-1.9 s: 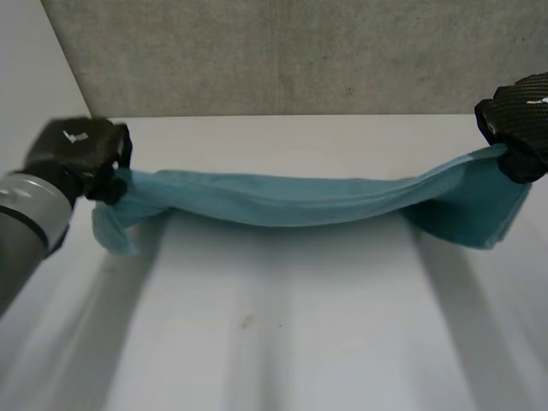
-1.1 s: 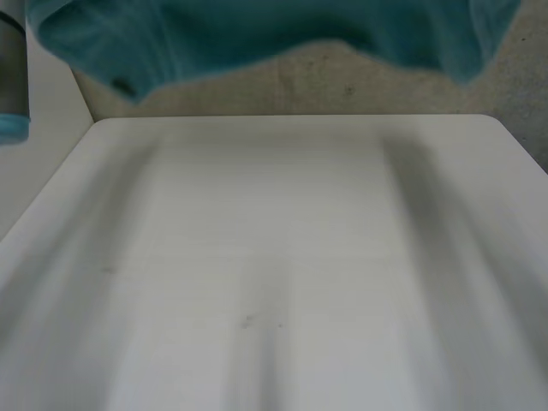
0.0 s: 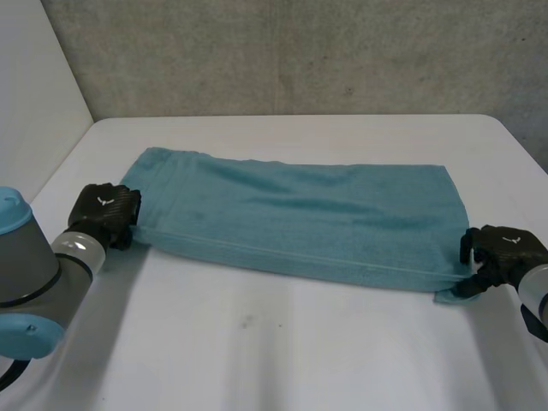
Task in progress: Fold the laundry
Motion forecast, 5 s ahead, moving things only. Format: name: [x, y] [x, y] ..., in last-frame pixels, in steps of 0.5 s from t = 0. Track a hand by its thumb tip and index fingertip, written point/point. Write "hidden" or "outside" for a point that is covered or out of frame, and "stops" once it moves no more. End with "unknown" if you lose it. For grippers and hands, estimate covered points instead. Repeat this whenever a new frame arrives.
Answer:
teal towel: [300, 218] [291, 212] [293, 213] [283, 199] [277, 101] [277, 105] [286, 226] [293, 241] [298, 228] [300, 223] [301, 224]
left hand: [128, 240]/[134, 223] [124, 258]/[132, 229] [110, 256]/[116, 239] [36, 186]/[41, 170] outside outside [89, 254]/[98, 236] [93, 246]/[106, 224] [127, 197]/[141, 151] [147, 207]/[156, 134] [151, 228]/[150, 148]
right hand: [456, 291]/[465, 262] [474, 254]/[475, 237] [494, 253]/[491, 237] [546, 199]/[546, 184] outside outside [492, 260]/[470, 235] [496, 247]/[473, 222] [462, 193]/[446, 159] [468, 219]/[453, 167] [496, 248]/[487, 222]

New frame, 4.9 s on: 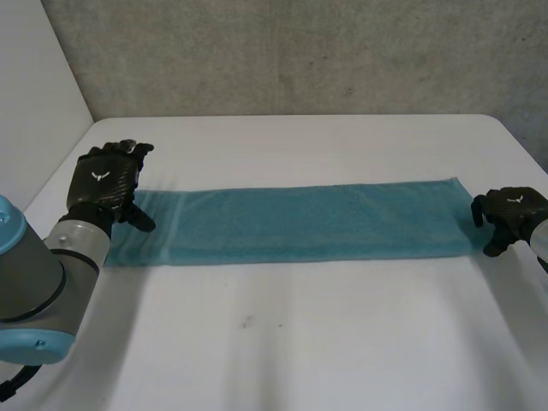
teal towel: [300, 223] [308, 226] [296, 230] [287, 233] [288, 235] [287, 235] [285, 235] [278, 236] [262, 239] [253, 241] [250, 242]
left hand: [152, 228]/[152, 147] [146, 230]/[146, 152] [145, 230]/[145, 152] [152, 231]/[155, 156] [180, 241]/[194, 183] [190, 262]/[207, 223] [174, 264]/[188, 233] [161, 253]/[175, 210] [148, 215]/[164, 148] [223, 201]/[236, 134] [233, 257]/[237, 203]
right hand: [487, 252]/[478, 224] [529, 232]/[525, 215] [342, 237]/[326, 213] [245, 241]/[219, 203] [362, 254]/[339, 186] [397, 282]/[381, 213] [390, 275]/[379, 226] [353, 244]/[338, 218] [285, 224]/[254, 175] [313, 219]/[296, 142] [301, 248]/[283, 185]

